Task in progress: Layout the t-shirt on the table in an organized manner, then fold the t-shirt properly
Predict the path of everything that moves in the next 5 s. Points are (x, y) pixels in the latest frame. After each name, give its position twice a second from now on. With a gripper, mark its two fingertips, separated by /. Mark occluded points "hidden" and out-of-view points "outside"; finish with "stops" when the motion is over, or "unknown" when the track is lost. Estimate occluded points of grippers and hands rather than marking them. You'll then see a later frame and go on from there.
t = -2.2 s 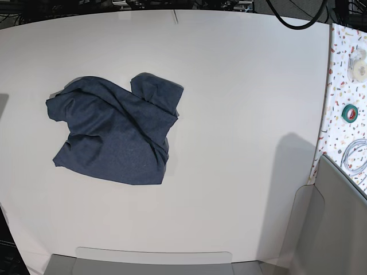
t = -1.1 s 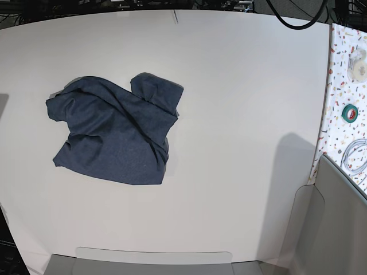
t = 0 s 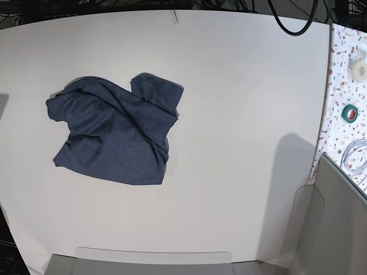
dark blue t-shirt: (119, 129) (119, 129) (119, 129) (119, 129) (119, 129) (119, 129) (117, 128) (122, 127) (147, 125) (152, 123) (152, 122)
robot's left gripper: outside outside (257, 38)/(256, 38) (227, 98)/(220, 95) (183, 115)/(174, 110) (172, 128)/(163, 123) (155, 118)/(152, 116) (165, 127)/(165, 127) (184, 156)/(184, 156) (207, 190)/(197, 189) (213, 155)/(202, 153)
robot's right gripper: outside outside (34, 43)/(34, 43) (37, 95)/(31, 94) (47, 111)/(31, 110) (48, 102)/(33, 102) (55, 102)/(41, 102) (77, 94)/(77, 94) (155, 64)/(155, 64) (166, 80)/(156, 87) (111, 144)/(99, 144)

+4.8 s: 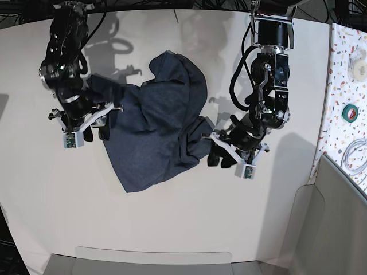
dark blue t-shirt: (152, 122) (152, 122) (153, 121) (154, 119) (160, 102) (170, 88) (182, 91) (180, 91) (162, 91) (139, 92) (93, 110)
robot's left gripper: (217, 169)/(206, 167) (213, 147)/(202, 144) (219, 140)/(208, 138) (218, 138)/(208, 136) (218, 136)/(208, 133) (217, 130)/(207, 128) (213, 109)/(210, 109) (236, 128)/(233, 127) (259, 145)/(257, 145) stops
robot's right gripper: (113, 129)/(100, 130) (121, 172)/(106, 169) (138, 177)/(126, 173) (139, 171)/(138, 171) (131, 139)/(130, 139) (157, 119)/(156, 120) (227, 118)/(225, 120) (240, 93)/(239, 94) (198, 65)/(198, 67) (136, 83)/(135, 84) (103, 101)/(102, 102)

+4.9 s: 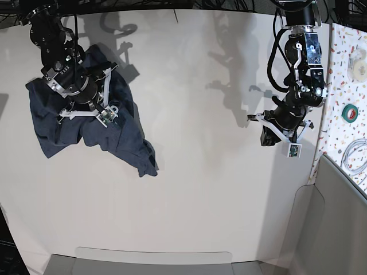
dark blue t-shirt: (93, 110) (93, 112) (96, 115) (94, 119) (93, 121) (93, 121) (93, 121) (95, 123) (109, 149) (122, 175) (122, 175)
robot's left gripper: (261, 144)/(258, 144) (258, 146)/(249, 144) (251, 156)/(241, 155) (205, 146)/(197, 139) (169, 173)/(161, 166) (129, 177)/(128, 177) (121, 190)/(120, 189) (110, 173)/(109, 172) (60, 138)/(59, 137) (96, 178)/(94, 177) (170, 161)/(164, 158)
robot's right gripper: (100, 102)/(99, 103) (125, 105)/(120, 109) (107, 133)/(85, 138) (60, 105)/(45, 100) (39, 87)/(24, 79) (49, 76)/(48, 75) (63, 83)/(63, 83) (80, 88)/(80, 88) (112, 128)/(112, 128) (116, 103)/(116, 103) (94, 168)/(77, 163)

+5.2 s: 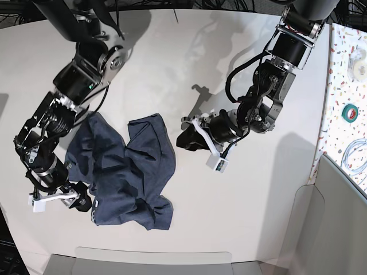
dark blue t-shirt: (122, 175) (122, 175) (122, 175) (124, 171) (119, 128) (113, 120) (121, 132) stops
robot's left gripper: (179, 147)/(173, 145) (184, 140)/(178, 137) (190, 138)/(184, 135) (179, 131)/(177, 130) (187, 122)/(185, 122) (189, 122)/(187, 122) (194, 120)/(192, 119) (195, 120)/(193, 119) (205, 121)/(203, 120) stops
robot's right gripper: (92, 200)/(80, 191) (113, 229)/(106, 215) (116, 213)/(115, 212) (140, 213)/(140, 213) (110, 109)/(109, 109) (99, 98)/(92, 97) (111, 127)/(101, 125) (162, 133)/(152, 133) (177, 108)/(167, 110) (121, 167)/(113, 157) (134, 140)/(127, 128)

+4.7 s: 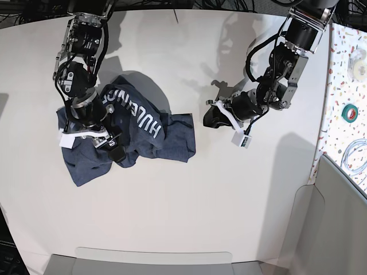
dark blue t-shirt: (122, 131) (122, 131) (136, 169) (205, 215) (177, 182) (155, 156) (151, 154) stops
robot's left gripper: (207, 120)/(205, 120) (207, 120)/(205, 120) (214, 118)/(212, 118) (237, 126)/(235, 126) (240, 121)/(238, 122) (236, 120)/(234, 120) (244, 130)/(242, 131) (223, 149)/(223, 149) (229, 137)/(225, 137) (232, 128)/(228, 128) (260, 160)/(253, 164)
robot's right gripper: (127, 158)/(120, 148) (139, 136)/(136, 129) (174, 217)/(173, 217) outside (90, 169)/(89, 169) (78, 128)/(64, 125) (40, 148)/(27, 140) (91, 120)/(84, 118) (74, 130)/(65, 121) (78, 128)/(72, 116) (84, 122)/(84, 121)

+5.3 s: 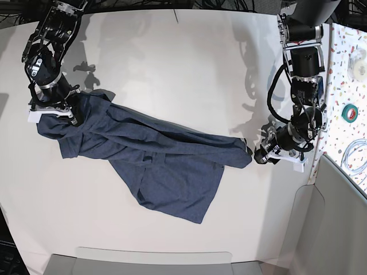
dark blue t-shirt: (150, 154) (150, 154) (150, 154) (150, 154) (150, 154) (153, 155) (162, 143) (178, 120) (183, 103) (185, 102) (185, 101)
robot's left gripper: (258, 154)/(252, 160) (249, 154)/(244, 161) (247, 164)/(243, 171) (246, 162)/(242, 169) (241, 166)/(241, 166) (254, 190)/(254, 190) (284, 156)/(284, 156) (299, 94)/(299, 94) (306, 68)/(306, 68) (320, 69)/(313, 72) (285, 100)/(278, 102)
robot's right gripper: (85, 121)/(85, 121) (85, 122)/(85, 121) (85, 122)/(85, 121) (88, 122)/(88, 121) (88, 121)/(88, 121) (85, 139)/(85, 139) (90, 119)/(89, 118) (96, 66)/(96, 66) (111, 28)/(111, 27) (89, 48)/(78, 39) (135, 140)/(117, 136)

